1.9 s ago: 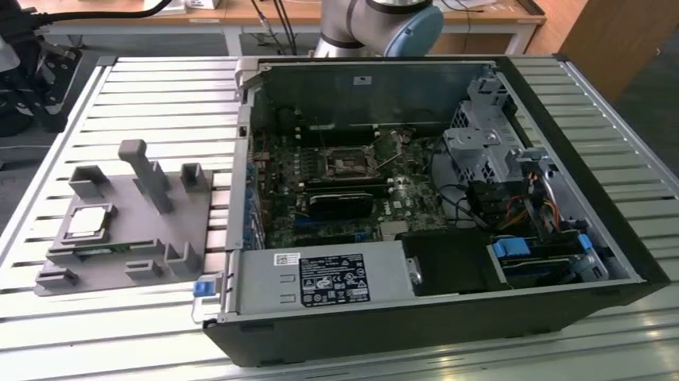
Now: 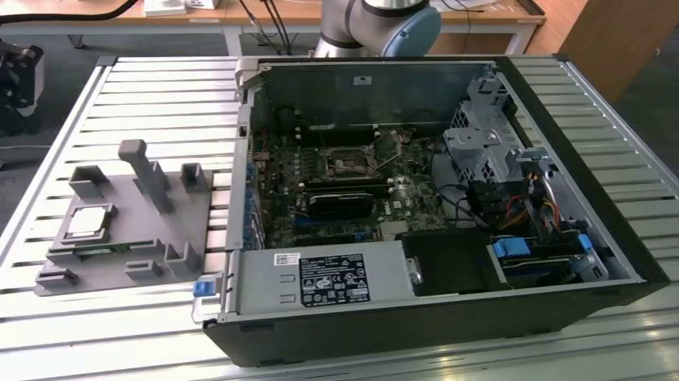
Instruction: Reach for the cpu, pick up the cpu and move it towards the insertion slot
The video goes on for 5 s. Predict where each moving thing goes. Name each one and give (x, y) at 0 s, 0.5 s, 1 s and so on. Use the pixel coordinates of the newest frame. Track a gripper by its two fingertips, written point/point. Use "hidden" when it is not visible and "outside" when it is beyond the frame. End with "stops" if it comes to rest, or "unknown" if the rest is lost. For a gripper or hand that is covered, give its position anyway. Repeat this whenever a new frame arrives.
gripper: (38, 126)/(19, 126) (49, 130)/(13, 131) (56, 134)/(4, 136) (58, 139)/(1, 142) (61, 145)/(5, 147) (65, 151)/(10, 153) (68, 157)/(14, 160) (72, 163)/(18, 166) (75, 168)/(23, 171) (79, 173)/(27, 176) (82, 178)/(31, 181)

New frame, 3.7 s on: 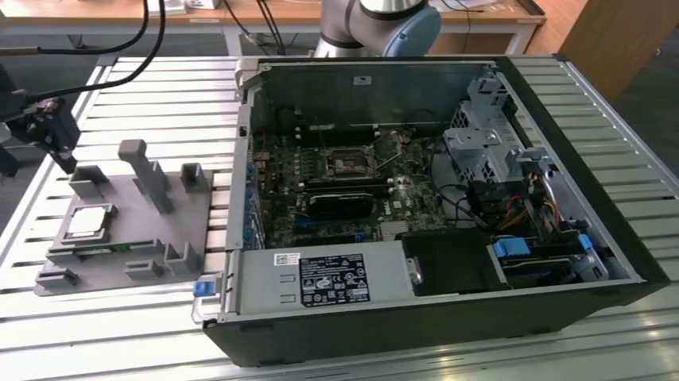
gripper: (73, 165)/(20, 168) (77, 170)/(25, 173) (80, 175)/(29, 178) (84, 180)/(33, 183) (87, 185)/(37, 187) (90, 189)/(41, 191) (92, 192)/(44, 194) (95, 195)/(47, 198) (98, 199)/(51, 202) (101, 203)/(55, 206) (104, 206)/(58, 210)

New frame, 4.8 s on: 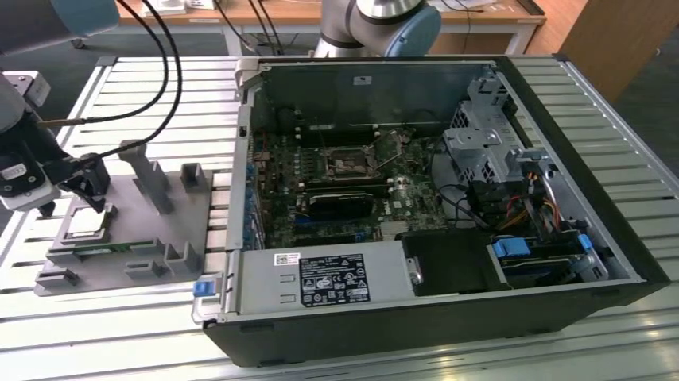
gripper: (103, 205)/(57, 208) (106, 208)/(60, 212) (108, 211)/(63, 214) (110, 212)/(62, 216) (113, 214)/(64, 218) (115, 216)/(66, 220) (113, 217)/(70, 220) (113, 217)/(72, 221) stops

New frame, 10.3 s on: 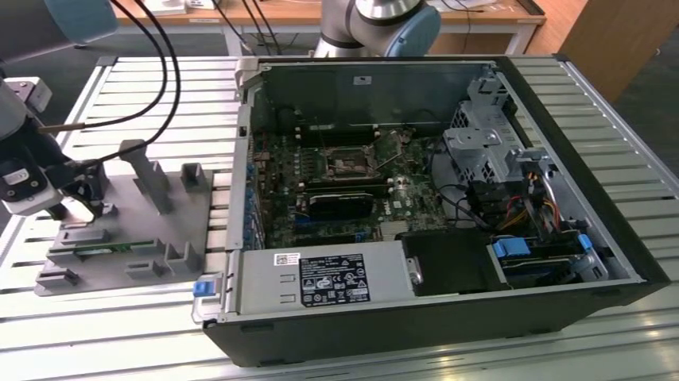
silver cpu chip: (77, 212) (77, 211) (77, 211) (77, 211) (76, 210) (76, 209) (74, 207) (71, 204) (68, 202) (66, 199) (63, 197)
gripper: (101, 209)/(68, 212) (100, 208)/(67, 211) (100, 208)/(67, 211) (99, 207)/(66, 210) (99, 207)/(66, 210) (99, 207)/(65, 210) (96, 204)/(63, 207) (93, 201)/(59, 204) (92, 199)/(57, 202) (90, 197)/(55, 200) (88, 195)/(53, 198)

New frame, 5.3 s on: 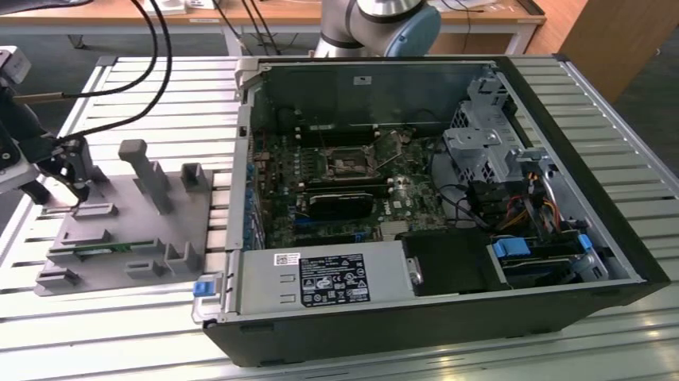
silver cpu chip: (60, 195) (57, 191) (52, 185) (45, 178) (37, 170) (29, 163) (21, 155) (11, 144) (4, 133) (1, 126) hidden
gripper: (86, 193)/(50, 196) (82, 189)/(46, 192) (79, 184)/(42, 187) (74, 179)/(36, 182) (67, 171)/(29, 174) (58, 161)/(18, 164) (49, 151)/(8, 153) (40, 140)/outside (30, 128)/outside (19, 114)/outside (9, 101)/outside

